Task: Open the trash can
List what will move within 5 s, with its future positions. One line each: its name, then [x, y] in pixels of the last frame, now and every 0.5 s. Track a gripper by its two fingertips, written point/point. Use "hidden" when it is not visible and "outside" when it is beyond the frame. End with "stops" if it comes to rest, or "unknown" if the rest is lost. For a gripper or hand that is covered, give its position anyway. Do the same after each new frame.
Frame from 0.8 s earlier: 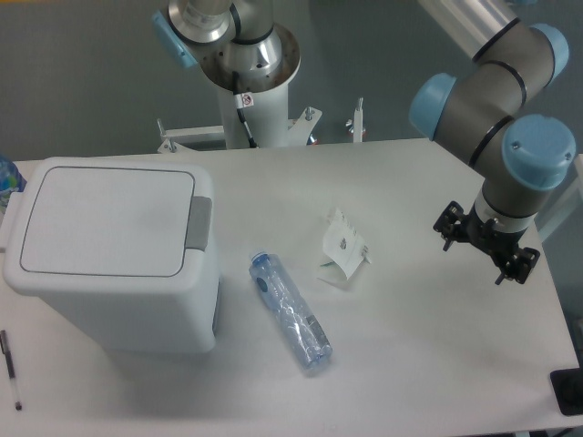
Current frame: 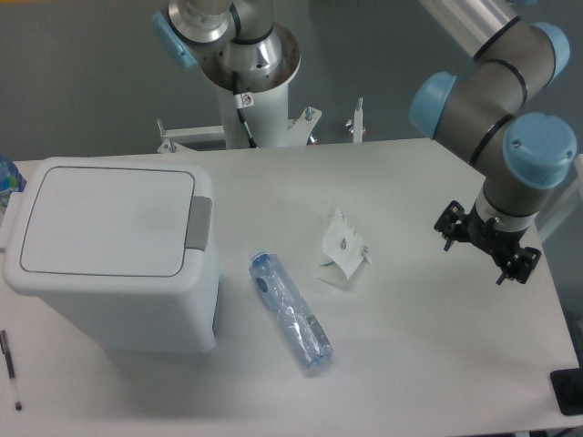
white trash can lid: [108, 221] [108, 221] [108, 221] [108, 221] [108, 221] [108, 221] [108, 221] [108, 221] [108, 221] [108, 221] [70, 202]
gripper: [499, 278]/[450, 247] [495, 274]/[447, 244] [497, 273]/[447, 247] [492, 267]/[439, 246] [454, 275]/[400, 259] [397, 264]/[340, 251] [351, 253]/[290, 240] [303, 242]/[239, 226] [275, 240]/[211, 223] [273, 241]/[210, 224] [268, 242]/[206, 225]

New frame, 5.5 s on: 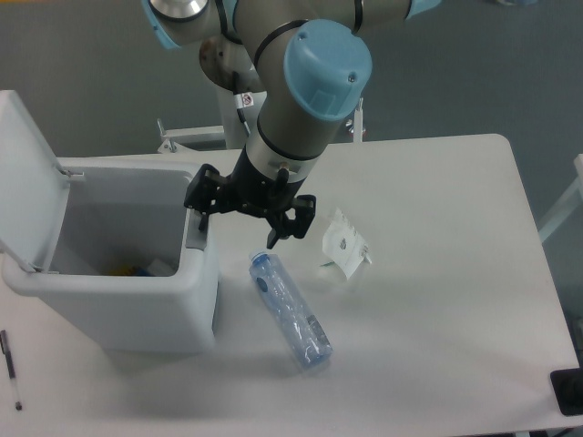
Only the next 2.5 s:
gripper: [268, 241]/[206, 224] [284, 241]/[221, 225] [323, 242]/[260, 227] [399, 264]/[340, 243] [460, 279]/[406, 252] [509, 272]/[460, 239]

